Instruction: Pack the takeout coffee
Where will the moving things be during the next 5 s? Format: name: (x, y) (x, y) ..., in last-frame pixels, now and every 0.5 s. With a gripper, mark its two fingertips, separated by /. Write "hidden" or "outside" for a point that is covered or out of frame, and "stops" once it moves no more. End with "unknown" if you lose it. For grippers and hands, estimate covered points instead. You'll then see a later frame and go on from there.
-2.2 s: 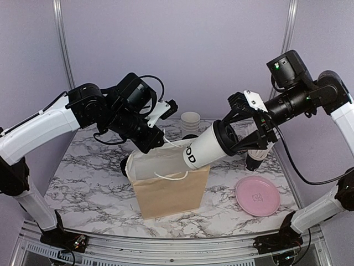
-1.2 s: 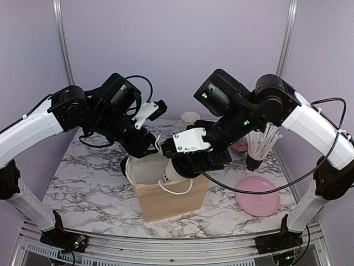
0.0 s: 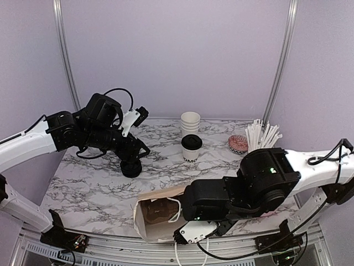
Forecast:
brown paper bag: (177, 211) (180, 210) (180, 209) (183, 211) (183, 209) (184, 206) (185, 209) (185, 209) (183, 207) (178, 202) (173, 201)
robot's left gripper: (137, 143)/(149, 153) (149, 165)/(159, 174) (155, 174)/(164, 182) (160, 181)/(168, 188) (163, 183)/(170, 189) (162, 184)/(170, 190) (161, 183)/(169, 189) (161, 184)/(169, 190) (157, 179)/(165, 185) (148, 167)/(157, 172) (144, 163)/(153, 169)
robot's right gripper: (209, 220)/(195, 201) (202, 215)/(189, 197) (203, 213)/(193, 194) (208, 209)/(199, 191) (201, 205)/(193, 186) (202, 207)/(193, 188) (205, 209)/(196, 191) (203, 209)/(194, 191) (199, 209)/(191, 191) (190, 201)/(180, 183) (186, 207)/(175, 190)

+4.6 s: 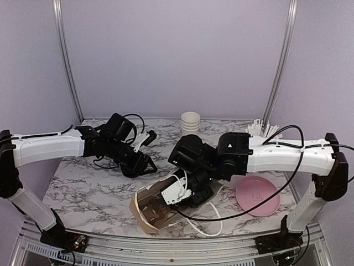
brown paper bag: (176, 201) (172, 201) (169, 201) (168, 200) (166, 197) (167, 193) (172, 186) (173, 180) (176, 175) (187, 190) (189, 191)
white coffee cup with black lid: hidden hidden hidden hidden hidden hidden (186, 194) (187, 187) (184, 175) (192, 183) (195, 186)
brown cardboard cup carrier: (165, 207) (167, 211) (168, 214) (168, 214) hidden hidden hidden hidden (169, 174) (176, 187) (178, 191)
robot's left gripper: (147, 165)/(156, 171) (143, 163)/(152, 168) (141, 161)/(151, 166) (140, 158)/(149, 163) (130, 136)/(139, 142) (130, 143)/(136, 152) (149, 147)/(155, 155) (161, 148)/(161, 148) (163, 145)/(163, 145) (178, 180)/(178, 180) (180, 185)/(180, 185)
robot's right gripper: (187, 200)/(177, 181) (186, 208)/(176, 192) (187, 206)/(178, 191) (187, 206)/(179, 189) (185, 206)/(175, 187) (183, 203)/(170, 180) (186, 202)/(172, 177) (189, 187)/(175, 158) (223, 125)/(223, 91) (223, 142)/(223, 113) (217, 142)/(218, 116)

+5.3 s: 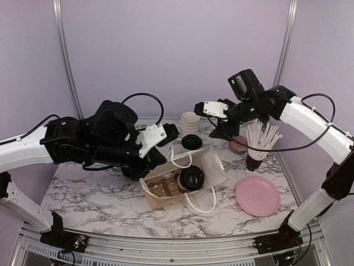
brown paper bag: (184, 177) (164, 170) (163, 176) (159, 180) (160, 179) (172, 169) (176, 160) (176, 155) stops
white coffee cup with black lid: (190, 178) (173, 173) (176, 180) hidden hidden hidden hidden hidden hidden hidden hidden
white lettered coffee cup with black lid: (191, 148) (191, 148) (192, 148) (192, 147) (197, 145) (213, 116) (225, 125) (226, 169) (193, 203) (179, 206) (179, 208)
brown cardboard cup carrier: (173, 183) (158, 180) (159, 186) hidden hidden hidden hidden hidden hidden hidden hidden
robot's left gripper: (165, 161)/(165, 161) (147, 148)/(147, 148) (145, 153)/(145, 153) (141, 151)/(141, 151) (143, 151)/(143, 151) (156, 136)/(156, 137) (160, 128)/(160, 128) (158, 124)/(162, 126) (121, 99)/(133, 106) (119, 131)/(131, 144) (143, 164)/(150, 186)
robot's right gripper: (211, 136)/(214, 115) (199, 139)/(205, 127) (188, 144)/(198, 133) (187, 146)/(197, 136) (192, 144)/(201, 135) (215, 110)/(225, 97) (228, 125)/(234, 108) (234, 176)/(230, 156) (198, 209)/(189, 190) (181, 211)/(174, 193) (196, 207)/(184, 182)

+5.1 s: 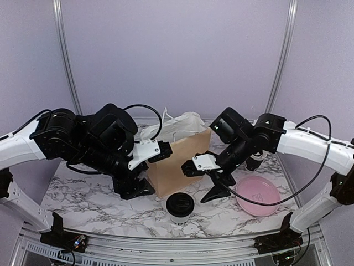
white lettered coffee cup with black lid: (180, 208) (180, 208) (180, 208) (180, 208) (178, 208) (177, 207) (173, 203) (168, 198) (163, 193) (151, 184) (140, 174)
robot's left gripper: (147, 169)/(153, 192) (175, 187)/(178, 210) (179, 193)/(181, 215) (180, 193)/(181, 213) (181, 193)/(182, 213) (178, 190)/(181, 213) (175, 192)/(178, 213) (176, 194)/(179, 212) (158, 176)/(164, 198) (131, 163)/(139, 184) (124, 155)/(133, 174)
robot's right gripper: (202, 201)/(191, 176) (226, 178)/(220, 154) (228, 182)/(222, 158) (228, 184)/(223, 161) (228, 184)/(223, 161) (227, 184)/(222, 162) (227, 184)/(221, 162) (223, 157)/(219, 134) (183, 113)/(185, 95) (180, 126)/(179, 107) (175, 134)/(173, 116)

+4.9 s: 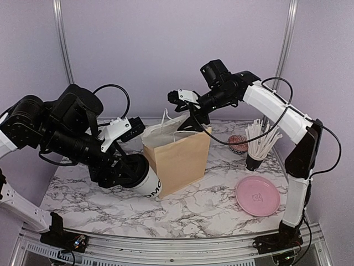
brown paper bag: (176, 155) (176, 155) (178, 158) (179, 161) (180, 163) (176, 168) (172, 180) (168, 183) (164, 184) (162, 186) (161, 189)
white coffee cup with black lid: hidden hidden hidden (191, 165) (190, 166) (188, 172) (187, 177) (187, 179) (185, 181) (183, 183) (181, 187)
white lettered coffee cup with black lid: (141, 177) (134, 162) (139, 152) (150, 143) (157, 150) (160, 168) hidden hidden hidden hidden hidden
robot's left gripper: (127, 159)/(136, 179) (117, 149)/(127, 168) (114, 114)/(127, 133) (133, 117)/(146, 139) (148, 137)/(158, 161) (154, 155)/(161, 179) (148, 168)/(155, 192) (146, 167)/(153, 191) (143, 169)/(150, 192) (147, 171)/(152, 193) (150, 172)/(153, 194)
robot's right gripper: (179, 131)/(177, 112) (172, 127)/(172, 122) (179, 127)/(179, 127) (179, 137)/(179, 137) (179, 138)/(179, 138) (181, 143)/(181, 136) (190, 120)/(191, 114) (177, 148)/(180, 143) (168, 157)/(171, 152) (168, 163)/(170, 159) (167, 169)/(168, 164)

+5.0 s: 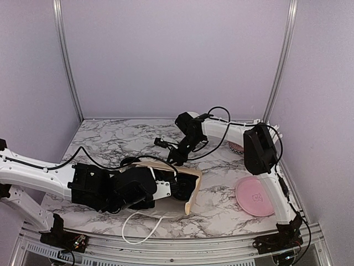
brown paper bag: (160, 190) (158, 191) (157, 192) (156, 193) (162, 187) (173, 187) (181, 188) (180, 188) (178, 187) (176, 187) (173, 188)
white coffee cup with black lid: (181, 187) (178, 189) (178, 190) (177, 192) (180, 193) (188, 200) (194, 202) (194, 202) (193, 201) (191, 201) (189, 203)
robot's left gripper: (150, 172)/(153, 194) (149, 174)/(152, 195) (149, 174)/(152, 194) (149, 176)/(152, 197) (154, 176)/(158, 196) (162, 182)/(166, 202) (171, 185)/(175, 202) (172, 185)/(177, 203) (175, 181)/(184, 197) (172, 183)/(180, 199) (166, 174)/(179, 197)
robot's right gripper: (167, 169)/(168, 165) (165, 172)/(166, 167) (165, 176)/(166, 172) (166, 181)/(166, 176) (180, 165)/(182, 159) (189, 157)/(190, 150) (195, 154)/(195, 146) (202, 157)/(203, 150) (203, 154)/(204, 146) stops

